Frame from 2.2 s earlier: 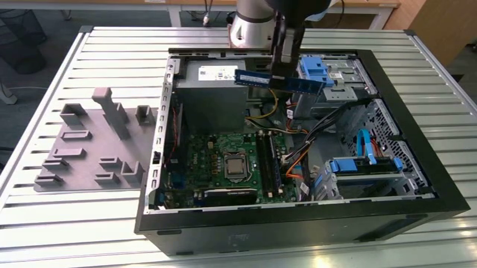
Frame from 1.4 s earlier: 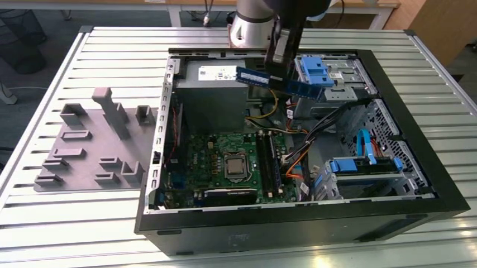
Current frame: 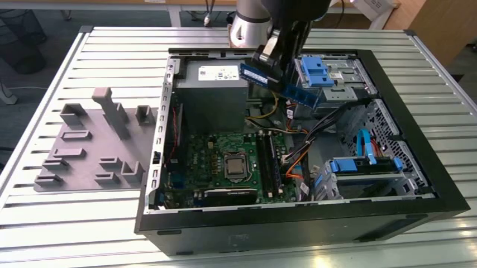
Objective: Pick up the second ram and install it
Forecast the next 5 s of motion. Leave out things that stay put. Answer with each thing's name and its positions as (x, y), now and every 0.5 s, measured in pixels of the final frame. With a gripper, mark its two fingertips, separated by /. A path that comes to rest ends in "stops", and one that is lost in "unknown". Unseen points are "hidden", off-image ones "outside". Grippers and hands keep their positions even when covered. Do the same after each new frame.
blue RAM stick: (279, 86) (279, 87) (278, 88) (278, 90) (278, 92) (278, 93) (278, 94) (279, 96) (282, 97) (282, 99) (282, 102)
gripper: (274, 89)/(273, 90) (274, 89)/(272, 91) (274, 90)/(272, 91) (274, 91)/(272, 92) (274, 91)/(272, 93) (274, 92)/(272, 93) (274, 93)/(272, 94) (279, 94)/(277, 95) (280, 96)/(278, 96) stops

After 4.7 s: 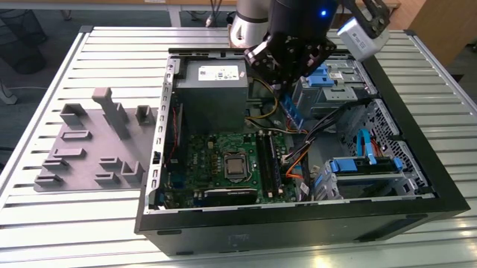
blue RAM stick: (282, 100) (282, 103) (282, 106) (282, 110) (282, 113) (281, 116) (281, 120) (280, 124) (279, 126) (278, 128) (276, 132)
gripper: (280, 98)/(277, 98) (280, 99)/(277, 99) (279, 100)/(277, 101) (279, 102)/(277, 102) (279, 105)/(277, 105) (279, 110)/(276, 110) (278, 113)/(275, 114) (277, 117)/(274, 117) (275, 117)/(273, 117) (274, 119)/(272, 119) (273, 122)/(270, 122)

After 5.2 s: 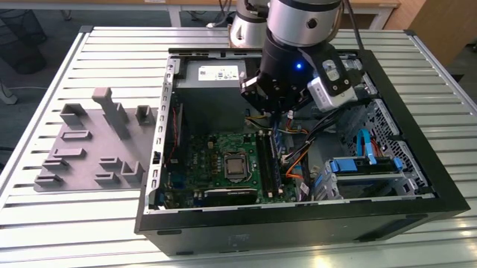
blue RAM stick: (276, 133) (275, 137) (274, 141) (273, 145) (272, 149) (271, 151) (271, 153) (270, 155) (270, 156) stops
gripper: (272, 124)/(270, 124) (271, 128)/(269, 128) (270, 132)/(268, 132) (269, 135)/(267, 135) (268, 137)/(266, 137) (267, 140)/(265, 140) (266, 142)/(264, 142) (266, 143)/(264, 143) (266, 143)/(264, 143) (266, 146)/(263, 146) (265, 149)/(263, 149)

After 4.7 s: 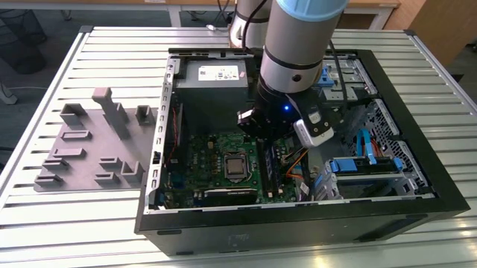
blue RAM stick: (269, 159) (269, 160) (268, 161) (268, 163) (268, 164) (267, 165) stops
gripper: (265, 147)/(263, 147) (265, 150)/(263, 150) (265, 153)/(263, 153) (265, 154)/(263, 154) (265, 155)/(263, 155) stops

